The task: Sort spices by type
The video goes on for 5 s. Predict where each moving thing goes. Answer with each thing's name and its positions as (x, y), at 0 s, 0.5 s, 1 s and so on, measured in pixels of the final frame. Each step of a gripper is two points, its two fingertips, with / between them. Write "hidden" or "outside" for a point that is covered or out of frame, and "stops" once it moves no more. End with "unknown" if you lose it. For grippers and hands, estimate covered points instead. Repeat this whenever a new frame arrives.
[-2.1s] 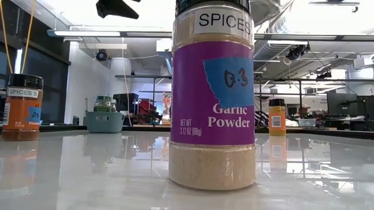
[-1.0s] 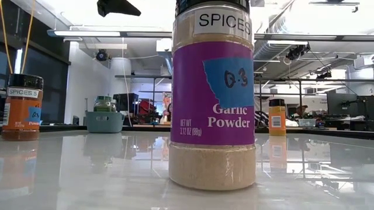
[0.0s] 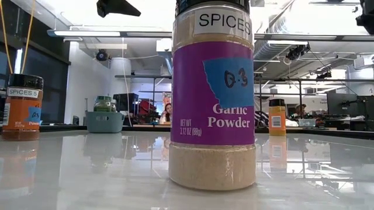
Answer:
red spice jar with orange label: (23, 107) (23, 107) (23, 107) (23, 107) (23, 107) (23, 107) (23, 107) (23, 107) (24, 107) (25, 107) (86, 73)
robot's left gripper: (141, 14)/outside (141, 14)/outside (141, 14)/outside (141, 13)/outside outside (72, 46)/(82, 28) (21, 63)/(41, 60) (13, 70)/(29, 68) (28, 85)/(43, 82) (14, 91)/(28, 90) (39, 85)/(47, 80)
robot's right gripper: outside outside outside outside (229, 2)/(248, 26) (206, 24)/(216, 41) (208, 36)/(218, 50) stops

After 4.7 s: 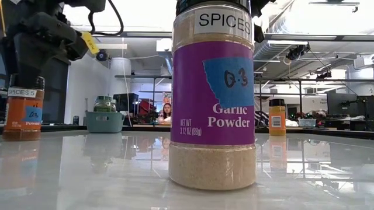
red spice jar with orange label: (25, 107) (127, 50) hidden hidden hidden hidden hidden hidden hidden hidden hidden
robot's left gripper: (15, 90)/(26, 89) (102, 49)/(110, 38) outside outside outside outside outside outside outside outside outside
robot's right gripper: (207, 35)/(218, 50) (212, 13)/(222, 32) outside/(239, 7) outside/(244, 16) outside/(244, 16) (237, 2)/(245, 18) (239, 5)/(247, 20) (241, 8)/(250, 23) (241, 9)/(250, 23) (241, 9)/(250, 23) (243, 15)/(254, 29)

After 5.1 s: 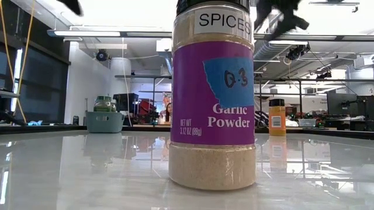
yellow spice jar with orange label: (277, 117) (277, 117) (278, 117) (279, 117) (267, 117) (209, 110) (166, 106) (148, 107) (130, 108) (124, 108) (120, 108)
robot's left gripper: (72, 11)/outside (156, 13)/outside (157, 4)/outside (158, 8)/outside (154, 8)/outside (130, 7)/outside outside outside stops
robot's right gripper: (247, 31)/(260, 41) (267, 99)/(280, 95) (266, 109)/(279, 106) (274, 118)/(288, 115) (260, 117)/(272, 116) (220, 106)/(233, 111) (146, 79)/(157, 87) (130, 107)/(140, 110) (121, 102)/(132, 106) (121, 102)/(133, 108) (127, 94)/(138, 101)

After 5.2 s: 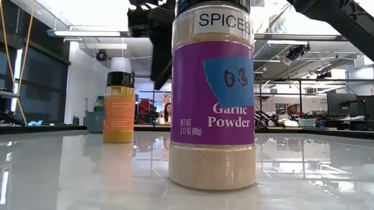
yellow spice jar with orange label: (119, 107) (119, 107) (119, 107) (119, 107) (120, 107) (113, 102) (82, 79) (74, 56) (18, 18) hidden hidden
robot's left gripper: outside (108, 4)/outside (131, 61)/(120, 52) (136, 76)/(123, 66) (132, 92)/(118, 84) (132, 98)/(122, 92) (99, 70)/(104, 64) (81, 61)/(83, 56) (27, 6)/outside outside outside
robot's right gripper: (152, 83)/(156, 92) (203, 62)/(200, 74) (249, 44)/(263, 57) (263, 56)/(280, 69) (257, 53)/(273, 68) (257, 52)/(272, 67) (247, 48)/(263, 64) (243, 47)/(259, 63) (242, 48)/(258, 62) stops

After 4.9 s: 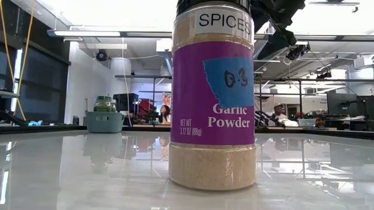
garlic powder jar with purple label: (213, 91) (213, 91) (213, 91) (213, 91) (213, 91) (213, 91) (213, 91) (213, 91) (213, 91) (213, 91) (205, 90)
robot's left gripper: outside outside outside outside outside outside outside outside outside outside (234, 10)/outside
robot's right gripper: (241, 46)/(256, 61) (240, 46)/(256, 61) (240, 46)/(256, 61) (240, 46)/(256, 61) (240, 46)/(256, 61) (240, 45)/(255, 61) (239, 45)/(255, 61) (240, 45)/(255, 61) (242, 42)/(254, 60) outside/(271, 38) outside/(266, 34)

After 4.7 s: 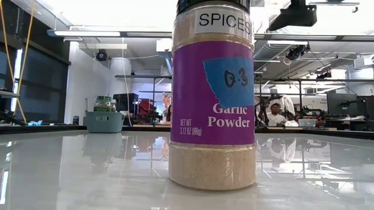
garlic powder jar with purple label: (213, 91) (200, 90) (206, 90) (208, 90) (208, 90) (208, 90) (208, 90) hidden hidden hidden hidden
robot's left gripper: outside (228, 2)/outside (227, 37)/(188, 2) (227, 35)/outside (221, 35)/outside (228, 27)/outside (232, 63)/(249, 20) (203, 12)/outside outside outside outside

